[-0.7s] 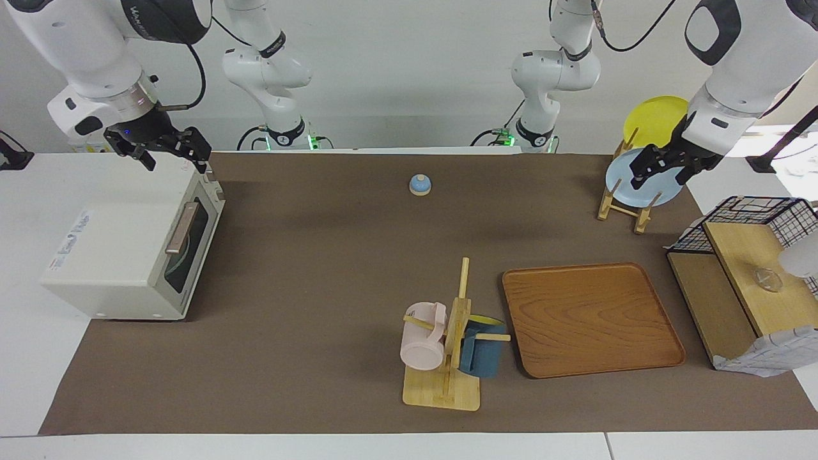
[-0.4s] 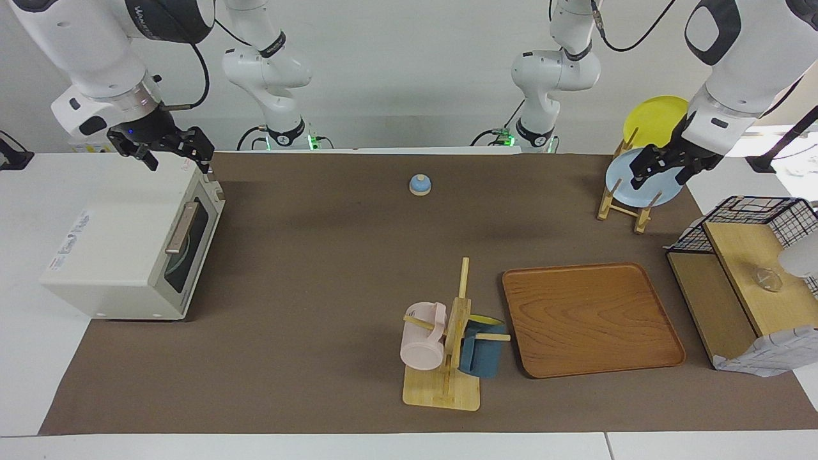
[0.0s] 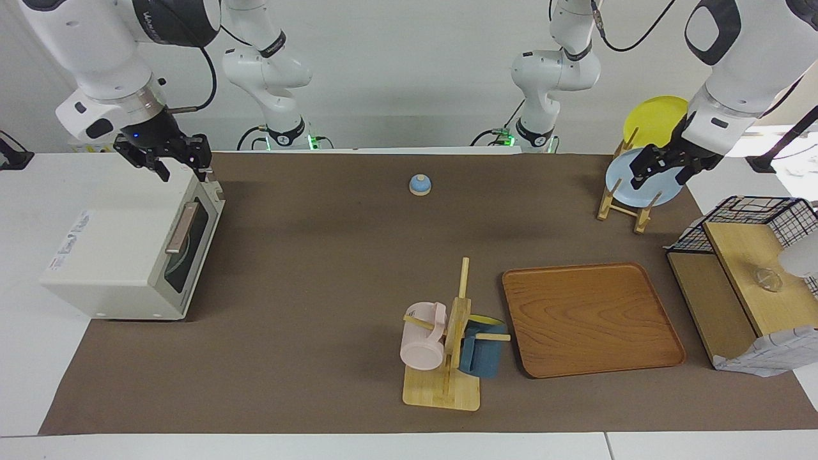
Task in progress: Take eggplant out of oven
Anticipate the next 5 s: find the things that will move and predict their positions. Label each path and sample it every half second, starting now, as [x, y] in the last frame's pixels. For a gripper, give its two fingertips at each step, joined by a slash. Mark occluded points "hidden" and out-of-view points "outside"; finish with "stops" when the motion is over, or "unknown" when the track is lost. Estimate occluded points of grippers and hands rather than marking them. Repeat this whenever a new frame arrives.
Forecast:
toaster oven door: [190, 245] [190, 245] [190, 245] [199, 250] [215, 257] [233, 264] stops
pale green plate: hidden hidden hidden [189, 253] [189, 253] [189, 253] [189, 253] [189, 253] [189, 253] [189, 253] [222, 253]
dark purple eggplant: hidden hidden hidden hidden hidden [188, 252] [195, 251] [201, 250] [201, 250] [199, 250] [212, 249]
robot's right gripper: [171, 187]/[207, 187] [201, 221]/[202, 221] [191, 226]/[191, 226] [199, 230]/[200, 230] [259, 265]/[259, 265] [272, 273]/[272, 273] [281, 263]/[290, 263] [216, 244]/[239, 246] [224, 247]/[244, 248] [224, 253]/[241, 252] [247, 250]/[248, 250]

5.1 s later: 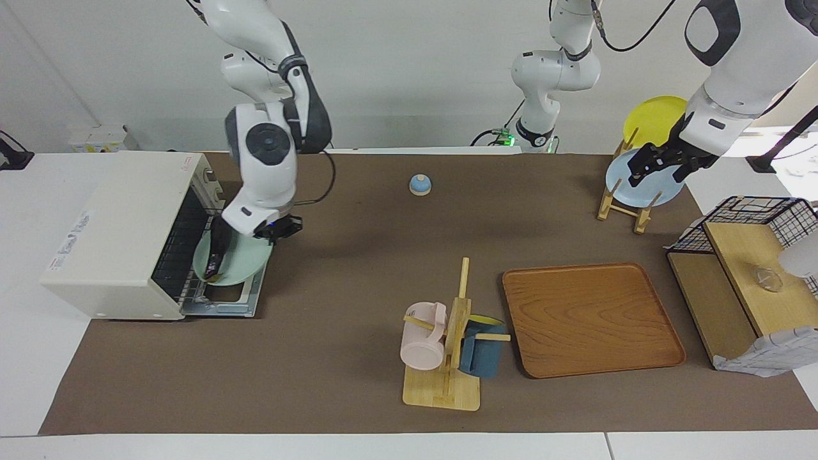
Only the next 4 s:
toaster oven door: [233, 264] [233, 264] [233, 264] [233, 264] [233, 264] [231, 264] [226, 261] [208, 253] [190, 245]
pale green plate: [233, 253] [351, 247] [428, 245] stops
dark purple eggplant: [217, 248] [345, 242] [426, 239] [426, 240] [426, 244] [451, 256] [553, 295] [577, 305] [576, 307]
robot's left gripper: [637, 182]/[679, 176] [637, 182]/[679, 176] [630, 190]/[670, 184] [533, 229]/[569, 224] [411, 233]/[444, 231] [434, 253]/[445, 251] [567, 297]/[579, 295] [594, 303]/[630, 293] [633, 206]/[678, 199]
robot's right gripper: [272, 247]/[273, 247] [420, 232]/[421, 232] [462, 243]/[471, 244] [403, 255]/[417, 257] [297, 268]/[298, 268] [277, 262]/[277, 262] [273, 259]/[273, 259] [209, 236]/[210, 235] [186, 204]/[197, 202]

